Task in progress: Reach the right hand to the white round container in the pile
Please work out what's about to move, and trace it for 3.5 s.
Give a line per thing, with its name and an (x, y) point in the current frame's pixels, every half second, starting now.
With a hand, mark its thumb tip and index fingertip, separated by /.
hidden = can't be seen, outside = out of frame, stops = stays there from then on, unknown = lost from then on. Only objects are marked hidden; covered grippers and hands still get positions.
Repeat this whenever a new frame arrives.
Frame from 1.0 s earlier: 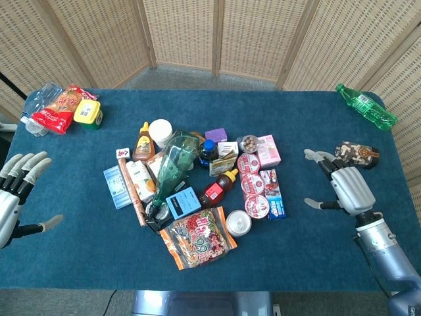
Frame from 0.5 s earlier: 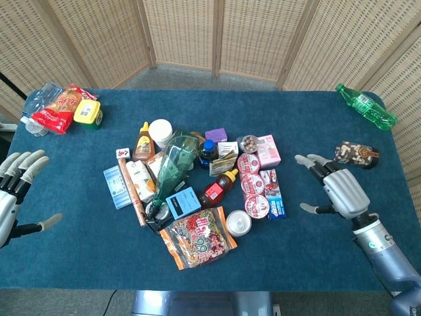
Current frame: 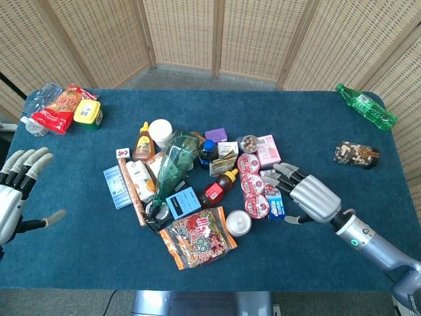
white round container: (238, 223) (238, 223) (238, 223) (238, 223) (238, 223) (250, 228) stops
right robot hand: (285, 218)/(262, 178) (272, 228)/(239, 198) (268, 229)/(230, 206) (267, 231)/(227, 213) (264, 232)/(222, 219) (261, 233)/(237, 227) (262, 236)/(237, 230) (262, 234)/(234, 227)

